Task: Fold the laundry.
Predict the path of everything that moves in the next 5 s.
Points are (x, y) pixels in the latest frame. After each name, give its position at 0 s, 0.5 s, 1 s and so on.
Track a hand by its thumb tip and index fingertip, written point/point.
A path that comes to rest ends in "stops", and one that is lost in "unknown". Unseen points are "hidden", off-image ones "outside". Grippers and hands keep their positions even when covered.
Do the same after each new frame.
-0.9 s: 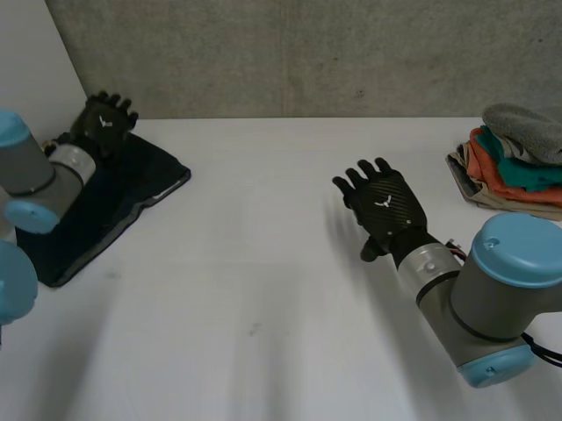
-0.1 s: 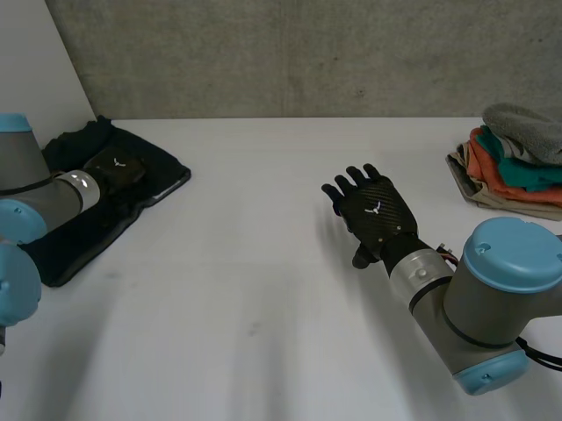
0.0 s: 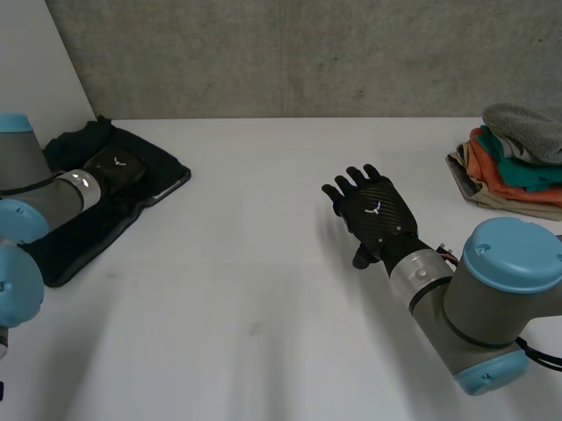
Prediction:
dark navy shorts: (95, 198) (95, 198) (96, 196) (101, 184) (104, 199) (103, 199) (105, 202) (118, 193) (192, 196) (256, 234) (260, 246)
left robot hand: (137, 193)/(150, 176) (139, 195)/(150, 183) (140, 191)/(152, 180) (137, 136)/(147, 117) (124, 186)/(137, 168) (126, 160)/(136, 140) (127, 179)/(141, 161) (147, 159)/(162, 142) (233, 131)/(242, 113) (202, 153)/(224, 106) (158, 198)/(182, 159)
right robot hand: (357, 265)/(324, 187) (357, 266)/(323, 189) (360, 267)/(325, 189) (361, 266)/(326, 189) (361, 269)/(324, 194) (366, 267)/(331, 192) (381, 259)/(351, 185) (394, 251)/(368, 176) (418, 232)/(398, 157) (402, 238)/(392, 161) (362, 260)/(355, 211)

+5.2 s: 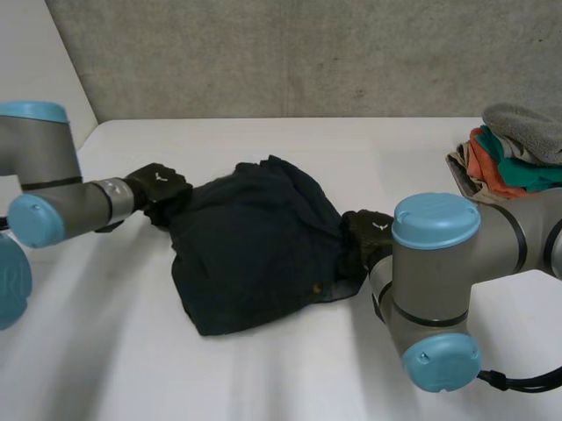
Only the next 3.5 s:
dark navy shorts: (259, 246) (319, 169) (315, 190) (311, 212) (296, 195) (289, 155) (268, 54) (270, 164)
left robot hand: (169, 226)/(187, 206) (182, 143)/(198, 120) (182, 189)/(198, 157) (182, 234)/(198, 193) (175, 199)/(188, 181) (140, 86)/(157, 65) outside (161, 245)/(180, 224)
right robot hand: (350, 268)/(343, 237) (385, 110)/(373, 85) (363, 188)/(353, 161) (342, 266)/(334, 237) (368, 220)/(354, 186) (411, 102)/(401, 71) outside (362, 244)/(342, 218)

